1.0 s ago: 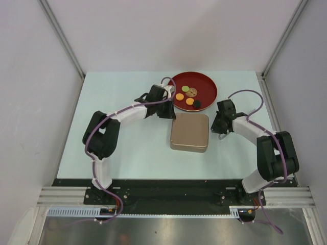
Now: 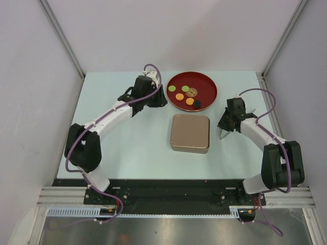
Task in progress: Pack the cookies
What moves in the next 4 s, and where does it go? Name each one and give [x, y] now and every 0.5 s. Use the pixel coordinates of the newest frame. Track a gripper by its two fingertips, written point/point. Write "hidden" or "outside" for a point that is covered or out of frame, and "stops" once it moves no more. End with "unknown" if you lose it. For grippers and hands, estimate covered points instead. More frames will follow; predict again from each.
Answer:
robot's left gripper: [161, 102]/[167, 102] [164, 122]/[164, 122] [170, 127]/[170, 127] [171, 128]/[171, 128] [171, 129]/[173, 129] [168, 127]/[171, 127] [165, 125]/[168, 125] [165, 124]/[168, 124] [156, 116]/[168, 116]
robot's right gripper: [219, 126]/[220, 126] [215, 132]/[215, 132] [211, 132]/[211, 132] [209, 132]/[209, 132] [212, 130]/[212, 130] [216, 124]/[216, 124] [206, 124]/[206, 124] [206, 122]/[206, 122] [199, 112]/[203, 113]

